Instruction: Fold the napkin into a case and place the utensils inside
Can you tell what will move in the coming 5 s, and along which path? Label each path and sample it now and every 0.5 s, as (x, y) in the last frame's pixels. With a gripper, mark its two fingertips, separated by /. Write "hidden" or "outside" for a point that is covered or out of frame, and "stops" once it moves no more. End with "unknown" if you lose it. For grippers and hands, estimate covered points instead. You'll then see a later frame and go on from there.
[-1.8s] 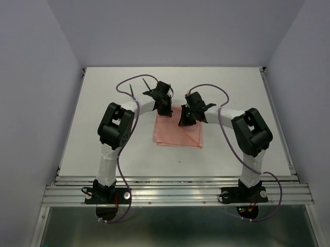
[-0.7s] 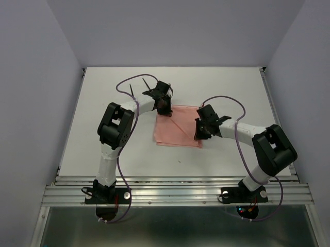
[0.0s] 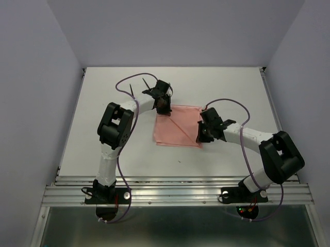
pink cloth napkin: (179, 126) (179, 126) (178, 126) (175, 127) (172, 129) (172, 129) (173, 129) (173, 129) (172, 128) (168, 125) (168, 126)
robot's left gripper: (170, 114)/(170, 114) (171, 112)/(171, 112) (168, 101)/(168, 101) (163, 104)/(164, 104) (175, 121)/(181, 122) (183, 145)/(195, 151) (183, 145)/(192, 150) (185, 145)/(190, 148) (188, 146)/(189, 146) (184, 144)/(184, 144) (186, 142)/(186, 142)
robot's right gripper: (197, 140)/(197, 140) (199, 133)/(201, 133) (203, 137)/(205, 138) (188, 145)/(190, 145) (211, 131)/(218, 134) (214, 129)/(223, 133) (213, 130)/(221, 134) (213, 130)/(221, 134) (213, 130)/(221, 134) (203, 129)/(212, 133) (194, 126)/(202, 131)

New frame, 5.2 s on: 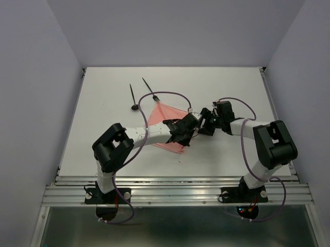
pink cloth napkin: (170, 127) (177, 125) (185, 124) (204, 122) (237, 129) (240, 126) (228, 121) (216, 116) (229, 121) (227, 128) (203, 131)
robot's left gripper: (186, 142)/(186, 142) (185, 143)/(185, 143) (189, 136)/(189, 136) (205, 118)/(205, 118) (236, 135)/(236, 135) (241, 133)/(241, 133) (200, 127)/(200, 127) (199, 119)/(199, 119) (236, 126)/(236, 126) (229, 124)/(229, 124) (188, 135)/(188, 135)
robot's right gripper: (190, 126)/(197, 131) (190, 125)/(191, 126) (196, 113)/(196, 113) (216, 101)/(216, 101) (252, 108)/(252, 108) (248, 102)/(248, 102) (205, 104)/(205, 104) (210, 97)/(210, 97) (247, 99)/(247, 99) (240, 94)/(240, 94) (187, 114)/(187, 114)

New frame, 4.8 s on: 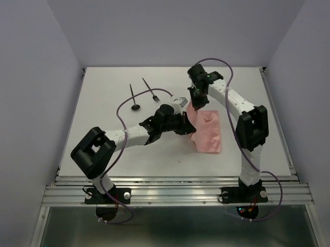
pink cloth napkin: (205, 129) (200, 133) (197, 135) (196, 137) (195, 137) (193, 136) (192, 136) stops
robot's left gripper: (196, 130)/(196, 130) (184, 138)/(184, 138) (180, 143)/(180, 143) (177, 146)/(177, 146) (176, 148)/(178, 149) (171, 153)/(179, 154) (161, 139)/(170, 139) (163, 123)/(163, 123) stops
robot's right gripper: (197, 108)/(197, 108) (183, 116)/(183, 116) (178, 120)/(178, 120) (176, 124)/(176, 124) (173, 123)/(174, 123) (166, 116)/(173, 115) (173, 105)/(183, 105) (173, 114)/(181, 114) (168, 123)/(175, 123) (172, 123)/(172, 123) (169, 124)/(169, 124)

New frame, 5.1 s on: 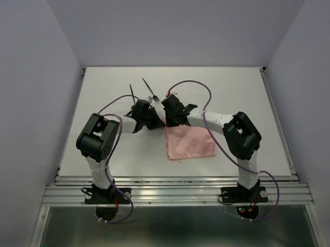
pink cloth napkin: (190, 137) (187, 136) (186, 136) (185, 136) (183, 136) (181, 135) stops
robot's left gripper: (164, 125)/(164, 125) (165, 124)/(165, 124) (163, 124)/(163, 124) (157, 121)/(157, 121) (158, 123)/(158, 123) (158, 123)/(158, 123) (154, 123)/(154, 123) (145, 121)/(156, 116) (153, 124)/(162, 120) (158, 121)/(158, 121) (161, 120)/(161, 120)
robot's right gripper: (169, 123)/(169, 123) (166, 121)/(166, 121) (163, 122)/(163, 122) (163, 123)/(163, 123) (162, 124)/(162, 124) (160, 118)/(160, 118) (155, 123)/(162, 121) (181, 109)/(189, 109) (187, 113)/(195, 114) (191, 117)/(201, 118) (195, 118)/(203, 121)

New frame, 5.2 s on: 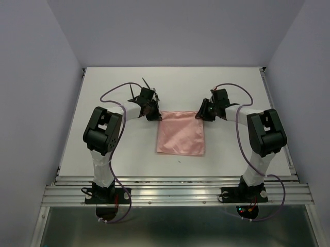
robot's left gripper: (162, 119)/(162, 119) (163, 116)/(163, 116) (155, 117)/(165, 114) (154, 121)/(163, 119) (156, 125)/(165, 123) (156, 126)/(165, 124) (156, 127)/(165, 125) (158, 117)/(161, 116) (156, 114)/(156, 114) stops
robot's right gripper: (196, 117)/(199, 118) (199, 110)/(199, 110) (200, 113)/(211, 116) (201, 135)/(210, 139) (201, 142)/(201, 142) (204, 135)/(207, 136) (209, 141)/(209, 142) (199, 125)/(200, 125) (171, 118)/(174, 118) (161, 117)/(166, 117) (163, 119)/(163, 119)

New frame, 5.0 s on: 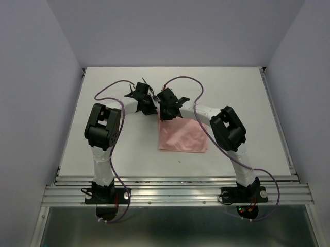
robot's left gripper: (156, 112)/(156, 112) (157, 112)/(157, 112) (156, 112)/(156, 112) (155, 112)/(155, 112) (152, 111)/(153, 110) (149, 118)/(159, 113) (155, 119)/(163, 116) (164, 115)/(164, 115) (166, 115)/(166, 115) (161, 114)/(169, 112) (166, 105)/(173, 103)
robot's right gripper: (163, 119)/(163, 119) (161, 117)/(161, 117) (158, 118)/(158, 118) (158, 123)/(158, 123) (160, 116)/(166, 116) (189, 115)/(195, 116) (195, 116)/(202, 118) (203, 112)/(211, 115) (204, 118)/(211, 121) (207, 119)/(214, 122) (211, 118)/(217, 121)

